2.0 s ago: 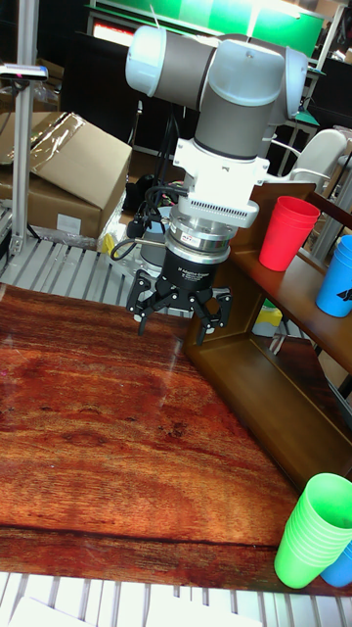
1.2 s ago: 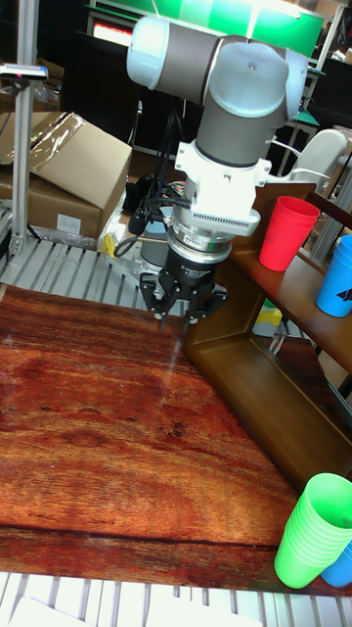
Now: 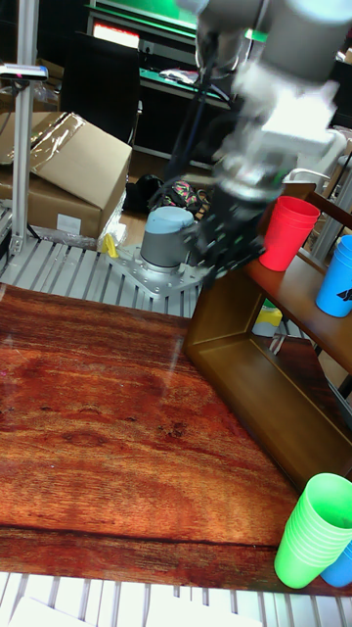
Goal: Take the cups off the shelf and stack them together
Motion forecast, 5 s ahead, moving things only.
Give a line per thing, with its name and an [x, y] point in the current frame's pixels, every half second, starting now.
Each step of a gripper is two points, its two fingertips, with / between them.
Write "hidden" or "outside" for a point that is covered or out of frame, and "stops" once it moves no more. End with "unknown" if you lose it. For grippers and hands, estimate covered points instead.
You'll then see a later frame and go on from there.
black two-finger gripper: [205, 285]/[210, 286] [234, 276]/[239, 277] [249, 271]/[254, 272] [255, 270]/[260, 271] [251, 272]/[256, 273] [252, 274]/[257, 275] [250, 262]/[256, 262] [248, 256]/[253, 257] [244, 261]/[250, 262] [240, 266]/[245, 266] [235, 271]/[241, 271]

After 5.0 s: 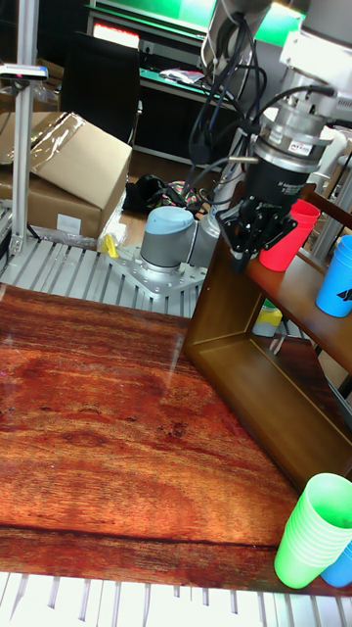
black two-finger gripper: [235, 271]/[241, 271] [241, 267]/[246, 268] [243, 270]/[248, 270] [254, 274]/[259, 275] [255, 275]/[260, 275] [247, 272]/[252, 272] [260, 248]/[265, 249] [284, 210]/[289, 210] [286, 209]/[295, 208] [289, 208]/[301, 206] [290, 208]/[306, 204]

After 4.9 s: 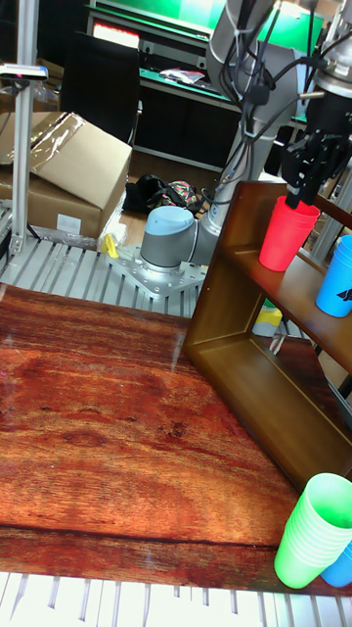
black two-finger gripper: [290, 208]/[307, 204] [289, 209]/[305, 205] [288, 210]/[303, 207] [287, 210]/[302, 206] [287, 211]/[301, 207] [286, 213]/[299, 209] [284, 215]/[297, 211] [285, 211]/[299, 207] [287, 210]/[300, 206] [287, 215]/[299, 210] [284, 221]/[297, 215]

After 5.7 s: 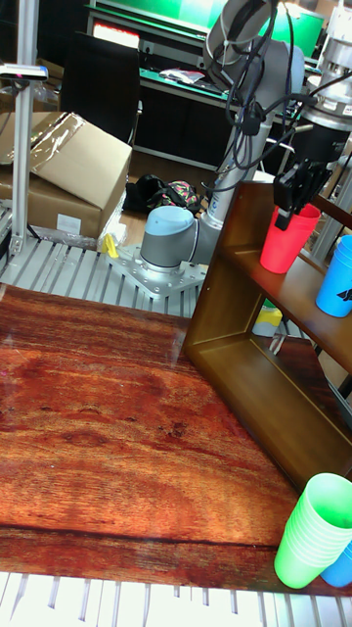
red plastic cup stack: [288, 235] [288, 233] [282, 232] [275, 230] [251, 247] [217, 276] [197, 306] [187, 323] [178, 328] [167, 331] [156, 334]
black two-finger gripper: [280, 229]/[294, 221] [280, 226]/[287, 221] [277, 223]/[282, 220] [273, 220]/[277, 218] [252, 236]/[255, 234] [218, 264]/[222, 262] [197, 297]/[200, 294] [186, 317]/[189, 313] [176, 323]/[179, 319] [164, 326]/[167, 323] [152, 330]/[155, 327]

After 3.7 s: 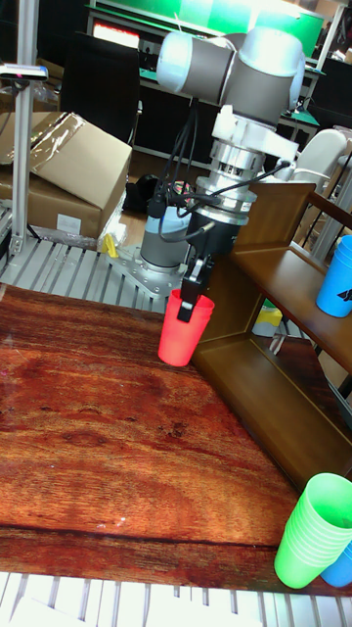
red plastic cup stack: [184, 327] [173, 329] [163, 332] [152, 337] [143, 348] [135, 358] [130, 363] [124, 369] [123, 371] [122, 373] [122, 374]
black two-finger gripper: [183, 321]/[186, 317] [171, 324]/[174, 321] [159, 328]/[162, 324] [148, 333]/[151, 330] [139, 345]/[142, 341] [131, 354]/[134, 350] [127, 352]/[132, 345] [124, 349]/[130, 341] [144, 322]/[151, 314] [165, 294]/[171, 287] [173, 279]/[179, 273]

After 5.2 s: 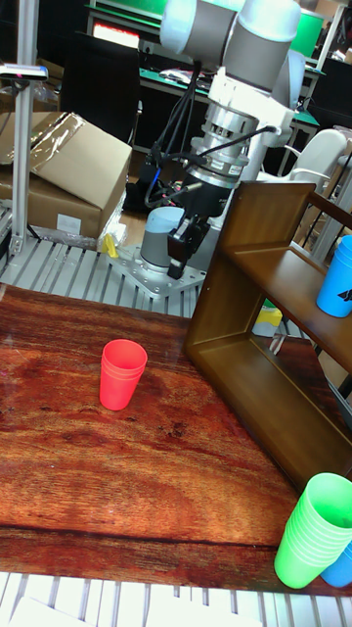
black two-finger gripper: [173, 277]/[179, 272] [179, 280]/[185, 275] [184, 284]/[190, 278] [212, 272]/[220, 267] [256, 251]/[266, 246] [293, 233]/[305, 229] [304, 230]/[312, 228] [313, 229]/[318, 228] [313, 238]/[318, 237] [323, 234]/[328, 234] [332, 230]/[337, 230]

